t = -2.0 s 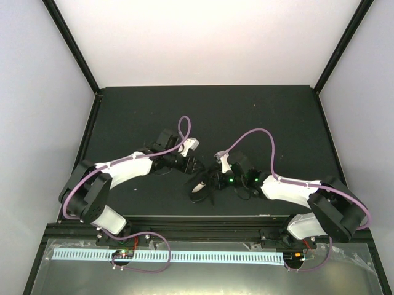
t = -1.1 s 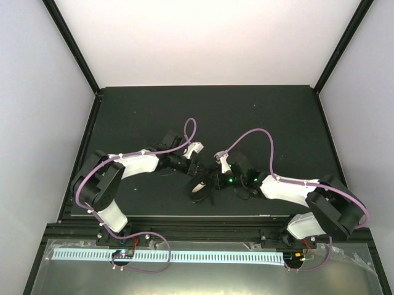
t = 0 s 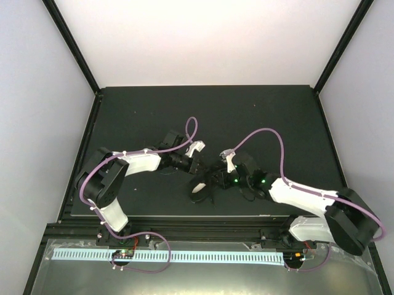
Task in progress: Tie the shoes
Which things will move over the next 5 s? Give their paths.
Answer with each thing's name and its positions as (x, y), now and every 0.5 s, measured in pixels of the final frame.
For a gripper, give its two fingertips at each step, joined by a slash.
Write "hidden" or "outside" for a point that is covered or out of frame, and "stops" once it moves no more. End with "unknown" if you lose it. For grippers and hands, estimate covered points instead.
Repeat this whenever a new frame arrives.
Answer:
left gripper: (207, 171)/(208, 170) (207, 171)/(208, 170) (207, 171)/(208, 170) (207, 171)/(208, 170) (204, 169)/(205, 168) (198, 164)/(199, 162) (195, 162)/(195, 160) (195, 162)/(196, 160) (198, 167)/(200, 162) (204, 181)/(207, 177) (206, 182)/(209, 179)
right gripper: (212, 178)/(212, 175) (201, 176)/(202, 174) (196, 179)/(198, 177) (192, 182)/(193, 179) (203, 185)/(205, 182) (212, 192)/(213, 190) (217, 198)/(217, 195) (218, 198)/(218, 194) (221, 189)/(221, 183) stops

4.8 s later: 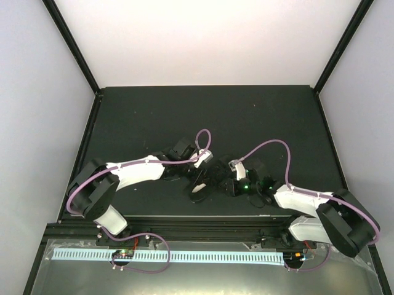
left gripper: (206, 182)/(209, 179) (206, 181)/(208, 179) (205, 180)/(207, 178) (204, 173)/(205, 169) (205, 172)/(206, 168) (206, 172)/(206, 170) (204, 171)/(205, 169) (200, 167)/(201, 165) (196, 168)/(196, 166) (197, 162)/(198, 158) (182, 141)/(183, 135)
right gripper: (221, 186)/(221, 183) (221, 186)/(221, 184) (231, 195)/(231, 193) (226, 192)/(226, 187) (212, 190)/(212, 185) (209, 187)/(209, 184) (211, 186)/(211, 183) (217, 191)/(217, 189) (216, 194)/(216, 191) (216, 195)/(216, 190) (226, 163)/(226, 156)

